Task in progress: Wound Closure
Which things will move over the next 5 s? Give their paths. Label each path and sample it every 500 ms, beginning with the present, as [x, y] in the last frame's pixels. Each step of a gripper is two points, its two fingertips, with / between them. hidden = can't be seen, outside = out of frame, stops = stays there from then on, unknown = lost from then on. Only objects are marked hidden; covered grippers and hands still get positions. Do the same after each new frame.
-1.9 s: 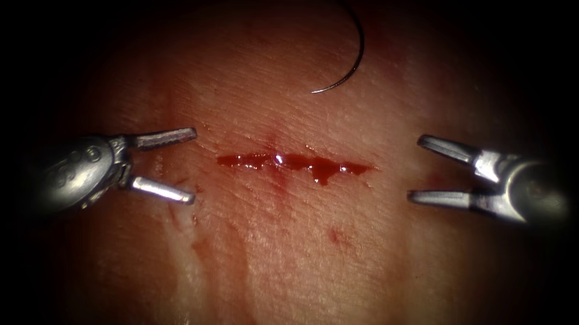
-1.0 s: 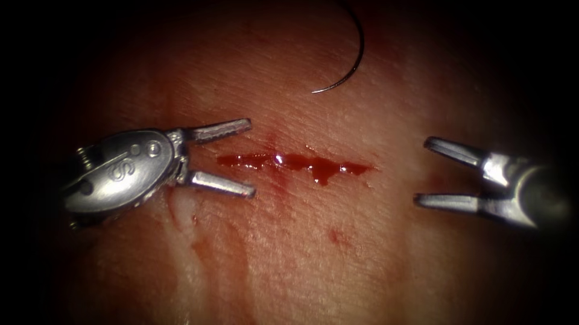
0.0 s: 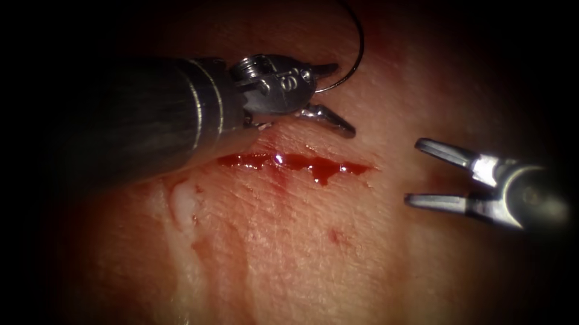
curved suture needle with thread: [353, 51] [353, 51] [365, 51] [343, 71] [326, 103] [318, 121] [316, 125] [318, 131] [321, 137] [315, 135] [304, 143]
left gripper: [337, 67]/[354, 135] [329, 68]/[345, 131] [335, 96]/[337, 107] [302, 127]/[302, 140] [276, 161]/[277, 174] [266, 177]/[268, 189] [265, 178]/[266, 191] [259, 157]/[259, 212] [259, 129]/[257, 230] [290, 140]/[287, 195] [300, 156]/[300, 188]
right gripper: [416, 144]/[404, 200] [413, 144]/[403, 200] [411, 144]/[399, 201] [413, 119]/[397, 181] [389, 82]/[377, 139] [348, 69]/[340, 110] [306, 76]/[300, 99] [295, 83]/[291, 101] [301, 87]/[299, 111] [294, 89]/[294, 120] [288, 82]/[287, 141]

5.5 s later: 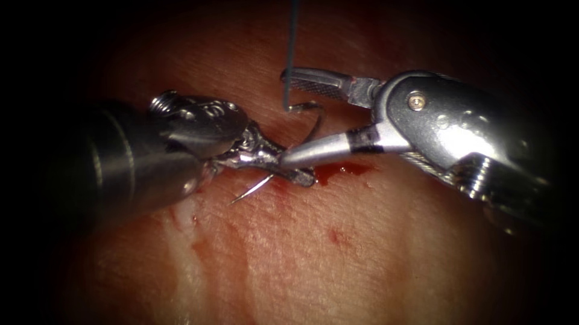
curved suture needle with thread: [293, 151] [292, 151] [291, 151] [296, 150] [319, 141] [327, 127] [335, 105] [331, 99] [313, 107] [307, 102] [310, 106]
left gripper: [309, 172]/[313, 181] [315, 166]/[317, 176] [320, 161]/[321, 171] [317, 148]/[320, 173] [286, 112]/[303, 203] [275, 118]/[288, 220] [290, 178]/[296, 226] [298, 211]/[299, 226] [295, 208]/[295, 221] stops
right gripper: [281, 76]/[280, 161] [282, 76]/[276, 138] [282, 77]/[272, 116] [288, 77]/[274, 97] [308, 72]/[296, 92] [309, 65]/[303, 86] [314, 49]/[309, 71] [307, 49]/[303, 70] [286, 57]/[283, 77] [280, 52]/[277, 72] [282, 59]/[279, 79]

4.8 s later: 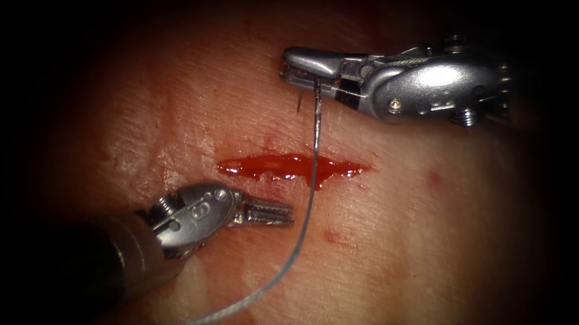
curved suture needle with thread: [310, 103] [309, 110] [308, 114] [306, 118] [309, 113] [307, 120] [304, 125] [303, 123] [306, 112] [307, 102] [302, 97]
right gripper: [283, 55]/[280, 75] [281, 66]/[279, 84] [280, 69]/[277, 87] [278, 72]/[276, 90] [281, 68]/[278, 86] [279, 76]/[276, 94] [276, 85]/[274, 102] [276, 86]/[273, 105] [278, 75]/[275, 95] [280, 69]/[276, 88] [277, 61]/[273, 78]

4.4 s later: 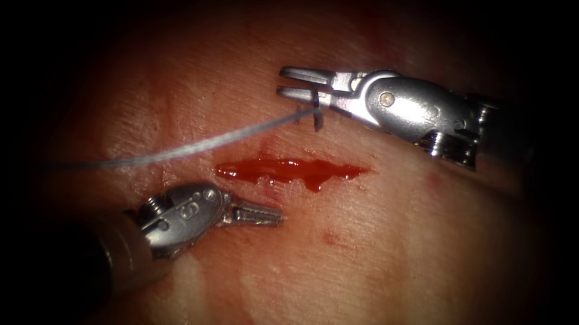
curved suture needle with thread: [308, 103] [303, 98] [298, 93] [295, 96] [293, 99] [292, 101] [295, 98] [294, 94] [293, 92] [292, 91] [289, 102]
right gripper: [280, 70]/[277, 90] [277, 63]/[274, 80] [274, 55]/[271, 70] [271, 60]/[268, 74] [268, 64]/[265, 78] [267, 67]/[263, 80] [269, 61]/[267, 74] [270, 49]/[267, 62] [269, 49]/[266, 61] [268, 53]/[265, 63] [264, 67]/[261, 78]

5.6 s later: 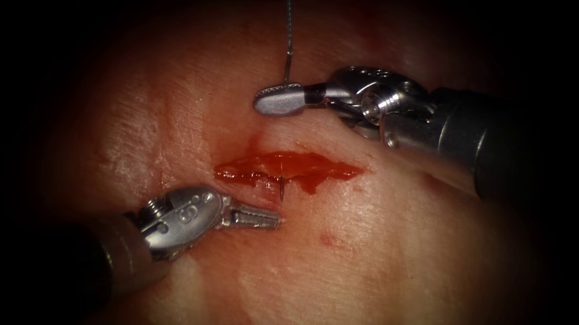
curved suture needle with thread: [283, 126] [292, 134] [296, 135] [296, 135] [294, 129] [289, 148] [284, 172] [292, 153] [292, 163] [291, 169] [292, 164]
left gripper: [279, 215]/[278, 225] [279, 215]/[278, 224] [280, 215]/[279, 224] [280, 215]/[279, 224] [280, 215]/[279, 224] [278, 216]/[277, 225] [277, 217]/[276, 227] [278, 215]/[277, 225] [277, 216]/[276, 225] [273, 209]/[272, 232] [277, 191]/[273, 255]
right gripper: [257, 94]/[254, 106] [256, 77]/[252, 112] [275, 67]/[269, 113] [296, 54]/[286, 104] [289, 65]/[284, 86] [276, 90]/[274, 104] [263, 116]/[262, 131] [276, 63]/[271, 110] [269, 92]/[267, 107] [275, 98]/[274, 131] [329, 88]/[331, 131]

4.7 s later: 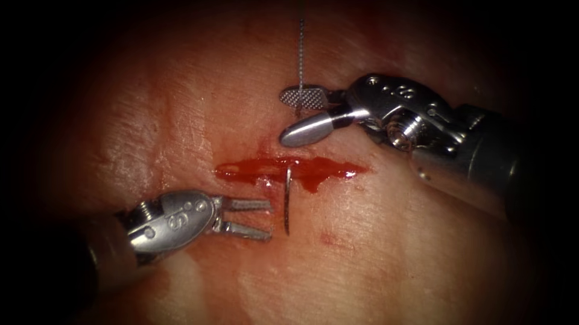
curved suture needle with thread: [290, 168] [292, 162] [292, 162] [289, 181] [296, 216] [286, 153] [285, 107] [308, 148] [312, 154] [317, 160] [322, 159]
left gripper: [271, 205]/[270, 237] [281, 181]/[275, 268] [296, 178]/[294, 237] [303, 209]/[302, 227] [312, 245]/[311, 262] [298, 183]/[297, 202] [293, 143]/[291, 163] [312, 191]/[312, 210] [308, 201]/[306, 224] [303, 211]/[301, 238] [288, 221]/[286, 247]
right gripper: [280, 95]/[280, 140] [363, 83]/[365, 125] [386, 90]/[390, 134] [385, 97]/[386, 141] [383, 111]/[385, 158] [375, 124]/[376, 157] [356, 131]/[354, 145] [335, 135]/[332, 150] [322, 129]/[319, 143] [310, 123]/[306, 136] [301, 110]/[298, 123]

